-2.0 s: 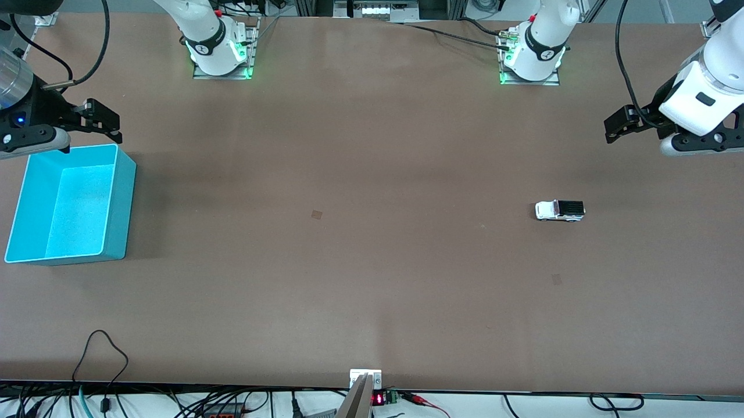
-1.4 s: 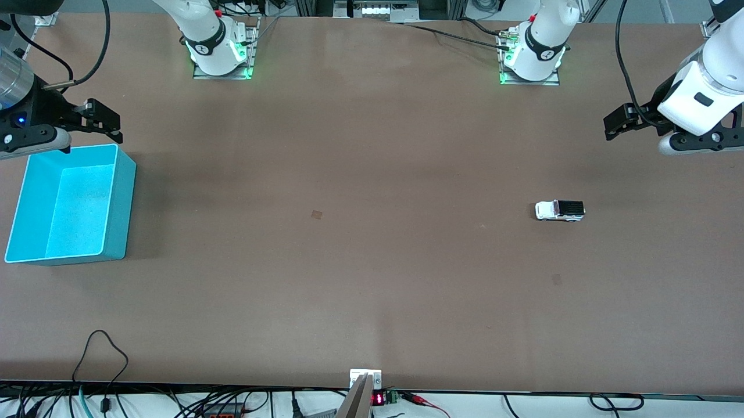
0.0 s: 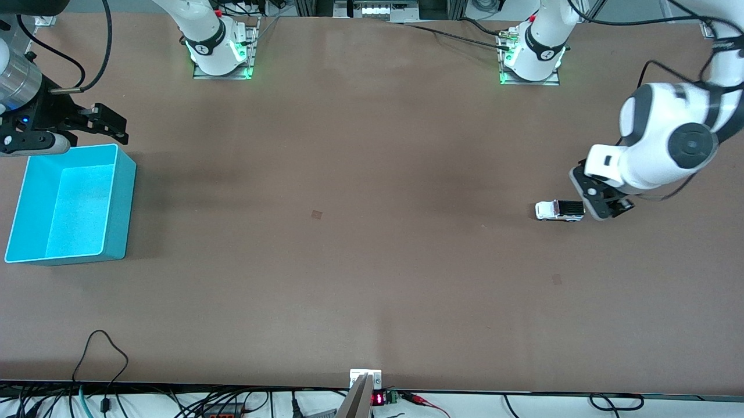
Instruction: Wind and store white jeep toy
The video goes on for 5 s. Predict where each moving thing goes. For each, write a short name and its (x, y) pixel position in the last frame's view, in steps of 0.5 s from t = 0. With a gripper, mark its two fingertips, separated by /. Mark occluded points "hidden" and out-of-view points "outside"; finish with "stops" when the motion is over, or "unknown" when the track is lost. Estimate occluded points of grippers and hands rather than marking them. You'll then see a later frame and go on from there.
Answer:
white toy jeep with black roof: (559, 210) (559, 210) (559, 210) (560, 210) (564, 211) (597, 210) (619, 211) (626, 211) (614, 210) (586, 209) (557, 207)
robot's left gripper: (581, 177)/(599, 206) (570, 190)/(580, 220) (567, 199)/(572, 228) (564, 205)/(566, 221) (567, 205)/(569, 220) (603, 204)/(605, 219) (624, 205)/(626, 220) (633, 205)/(636, 220) (631, 200)/(634, 221) (642, 196)/(643, 227) (642, 182)/(647, 217)

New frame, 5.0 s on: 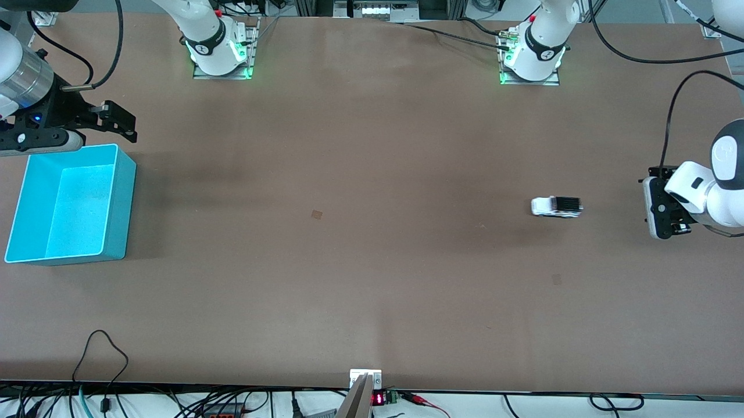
white toy jeep with black roof: (557, 207) (476, 202) (396, 198) (316, 194) (260, 191) (203, 188) (185, 186) stops
robot's left gripper: (642, 182)/(647, 217) (629, 166)/(655, 197) (615, 163)/(663, 167) (625, 145)/(670, 143) (622, 138)/(668, 135) (619, 137)/(665, 135) (623, 138)/(669, 135) (622, 137)/(668, 135) (624, 140)/(669, 137) stops
robot's right gripper: (85, 141)/(132, 138) (85, 141)/(132, 138) (85, 141)/(132, 138) (85, 141)/(132, 138) (85, 141)/(132, 138) (87, 143)/(134, 140) (97, 166)/(138, 153) (117, 198)/(141, 169) (158, 203)/(173, 174) (171, 199)/(184, 171) (178, 202)/(189, 175)

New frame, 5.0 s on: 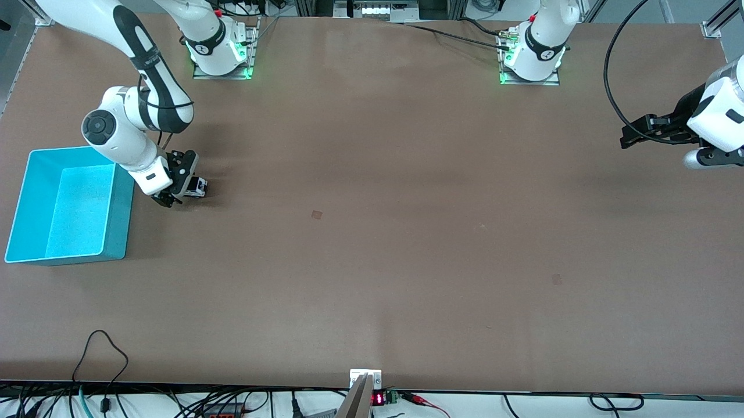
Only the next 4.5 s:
white toy jeep with black roof: (185, 186) (184, 189) (176, 195) (146, 209) (103, 214) (77, 204) (80, 198) (86, 195) stops
robot's left gripper: (624, 144)/(669, 140) (623, 149)/(667, 142) (625, 149)/(668, 140) (628, 148)/(671, 139) (641, 145)/(683, 134) (642, 139)/(684, 128) (656, 138)/(699, 127) stops
robot's right gripper: (178, 202)/(189, 175) (179, 200)/(188, 178) (177, 202)/(184, 187) (136, 220)/(149, 206) (86, 218)/(106, 209) (66, 204)/(85, 200) (69, 201)/(87, 199) (77, 197)/(94, 196) (48, 190)/(81, 186) (29, 198)/(68, 187)

